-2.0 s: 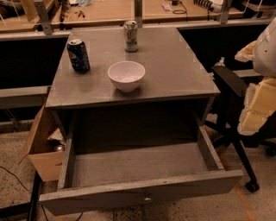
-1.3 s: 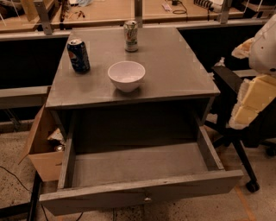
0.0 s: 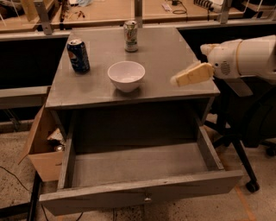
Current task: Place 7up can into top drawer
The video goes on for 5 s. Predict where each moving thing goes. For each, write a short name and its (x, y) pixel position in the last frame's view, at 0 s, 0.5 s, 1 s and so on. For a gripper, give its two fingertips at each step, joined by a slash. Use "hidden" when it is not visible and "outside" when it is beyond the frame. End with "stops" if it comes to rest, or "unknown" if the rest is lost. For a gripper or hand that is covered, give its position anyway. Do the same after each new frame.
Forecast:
silver-green 7up can: (131, 36) (131, 36) (131, 36) (131, 36) (131, 36) (131, 36) (131, 36) (131, 36) (131, 36) (133, 33) (143, 32)
robot gripper: (172, 81)/(202, 47) (167, 67)/(204, 40) (163, 64)/(202, 39) (152, 62)/(190, 38) (142, 58)/(178, 38) (131, 54)/(166, 36) (120, 50)/(155, 34) (116, 46)/(150, 32) (115, 41)/(144, 29) (121, 35)/(140, 28) (133, 33)/(148, 28)

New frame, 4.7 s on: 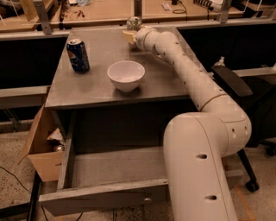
silver-green 7up can: (134, 32) (147, 32) (160, 37) (168, 42) (178, 44) (187, 46) (191, 53) (189, 58) (181, 64) (172, 73) (157, 82)
robot gripper: (123, 33)/(139, 27) (137, 33)/(153, 28) (150, 38)/(165, 32) (158, 43)/(173, 37) (167, 44)/(182, 38) (176, 46)/(191, 40) (179, 54)/(194, 46) (176, 60)/(191, 50) (168, 66)/(185, 57) (160, 76)/(178, 66) (146, 85)/(163, 74)

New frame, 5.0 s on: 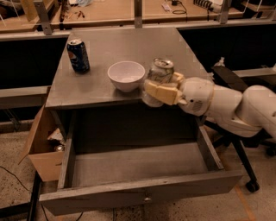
silver-green 7up can: (157, 82) (135, 101) (123, 115) (118, 126) (116, 137) (113, 144) (111, 150) (111, 155) (113, 157) stops
robot gripper: (146, 85)/(163, 74) (125, 106)/(139, 92) (115, 123)/(127, 105) (110, 136)/(121, 115) (108, 147)/(116, 125) (106, 154)/(113, 132) (104, 160)/(110, 137) (104, 166)/(109, 138) (107, 169)/(111, 131) (115, 169)/(117, 123) (132, 162)/(129, 117)

